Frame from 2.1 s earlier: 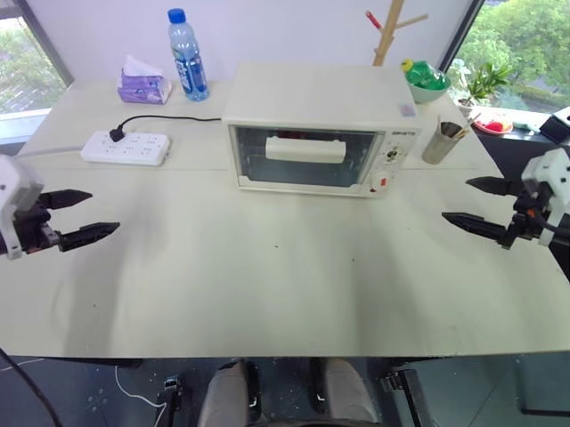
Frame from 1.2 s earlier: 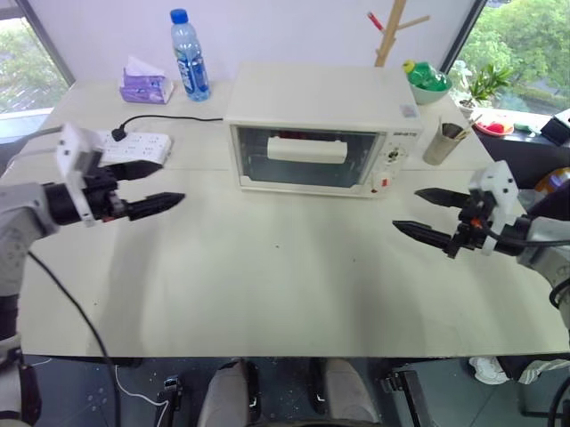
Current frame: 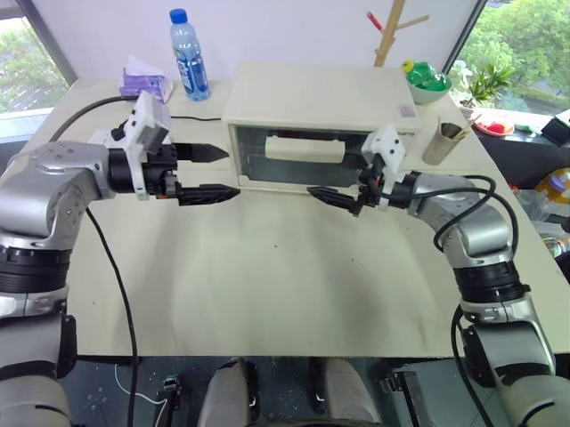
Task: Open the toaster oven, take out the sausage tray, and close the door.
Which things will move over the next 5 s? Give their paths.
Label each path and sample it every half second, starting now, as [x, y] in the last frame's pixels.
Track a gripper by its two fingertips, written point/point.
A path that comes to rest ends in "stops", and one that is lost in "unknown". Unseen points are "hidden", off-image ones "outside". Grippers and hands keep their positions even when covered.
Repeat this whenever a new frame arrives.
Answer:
glass toaster oven door: [303, 157] [300, 166] [300, 176] [301, 181] [301, 186] [299, 202] [298, 223] stops
left gripper: [230, 155]/[240, 190] [232, 143]/[245, 178] [246, 141]/[253, 158] [252, 155]/[253, 159] [252, 169]/[252, 173] [255, 191]/[256, 196] [260, 219]/[262, 226] [240, 170]/[251, 202] [241, 154]/[254, 185] [241, 153]/[256, 184] [240, 149]/[254, 177]
right gripper: [333, 158]/[306, 189] [326, 171]/[299, 204] [324, 188]/[296, 220] [325, 197]/[298, 228] [350, 219]/[330, 251] [380, 218]/[362, 251] [404, 194]/[381, 226] [389, 157]/[360, 188] [332, 162]/[310, 182] [320, 150]/[311, 175] [313, 143]/[309, 163]

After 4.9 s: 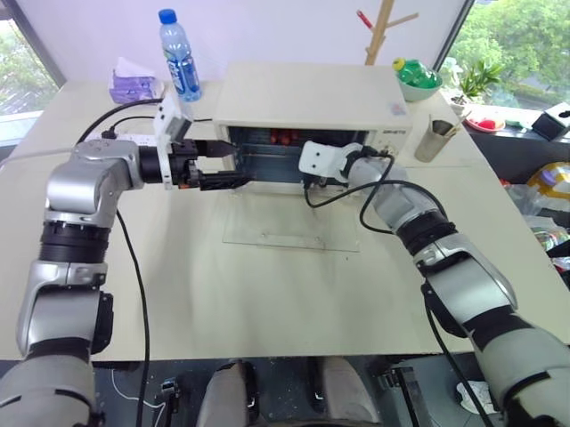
metal tray with sausages: [301, 129] [298, 129] [297, 142] [298, 152] [305, 169] [310, 197] [302, 196] [297, 207] [293, 208] [287, 210] [253, 207]
left gripper: [239, 149]/[254, 178] [244, 149]/[256, 176] [245, 149]/[256, 175] [245, 149]/[256, 175] [245, 148]/[256, 174] [216, 166]/[222, 182] [228, 194]/[224, 206] [246, 213]/[239, 228] [256, 215]/[252, 220] [254, 225]/[251, 229] [226, 228]/[224, 232]
right gripper: [313, 143]/[308, 165] [313, 144]/[311, 152] [314, 156]/[313, 161] [315, 166]/[315, 170] [325, 184]/[324, 189] [332, 209]/[333, 213] [327, 207]/[328, 211] [322, 216]/[322, 220] [318, 216]/[319, 220] [322, 209]/[323, 237] [355, 208]/[346, 240]

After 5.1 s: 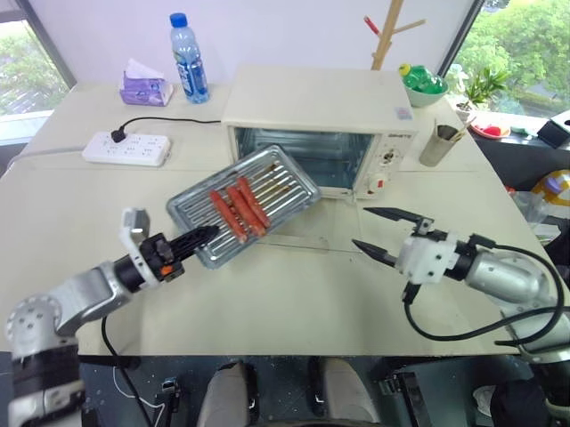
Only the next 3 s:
glass toaster oven door: [297, 221] [298, 221] [300, 214] [303, 179] [305, 157] stops
metal tray with sausages: [245, 206] [182, 219] [133, 232] [162, 246] [206, 251] [271, 238] [307, 247]
left gripper: [219, 228]/[217, 232] [169, 248]/[169, 253] [131, 266]/[131, 271] [151, 275]/[152, 280] [181, 272]/[180, 276] [237, 249]/[235, 252] [273, 254]/[270, 256]
right gripper: [362, 208]/[352, 240] [367, 220]/[356, 247] [367, 231]/[357, 255] [370, 225]/[359, 257] [383, 226]/[372, 265] [401, 234]/[383, 271] [409, 241]/[385, 277]

